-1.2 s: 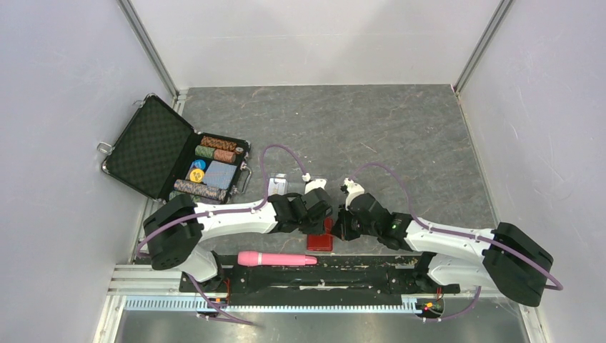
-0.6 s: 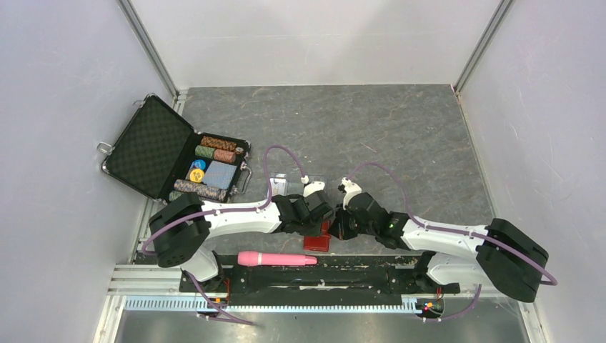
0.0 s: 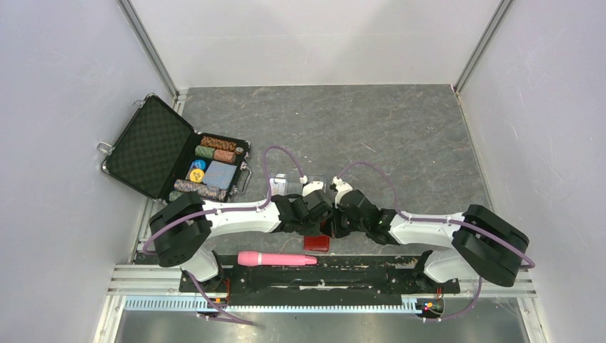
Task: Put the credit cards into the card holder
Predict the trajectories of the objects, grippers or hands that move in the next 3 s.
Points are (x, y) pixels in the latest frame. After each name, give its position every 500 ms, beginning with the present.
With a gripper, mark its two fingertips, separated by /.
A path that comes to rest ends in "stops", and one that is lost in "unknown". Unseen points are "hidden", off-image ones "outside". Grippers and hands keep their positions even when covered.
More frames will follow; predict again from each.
robot's left gripper: (318, 232)/(318, 232) (315, 230)/(323, 230) (304, 196)/(322, 192) (259, 175)/(269, 164) (217, 172)/(237, 163) (221, 173)/(245, 172) (214, 165)/(238, 162)
robot's right gripper: (321, 230)/(321, 230) (325, 228)/(326, 228) (335, 203)/(358, 200) (369, 192)/(392, 197) (400, 192)/(426, 196) (411, 167)/(439, 171) (403, 167)/(431, 166)

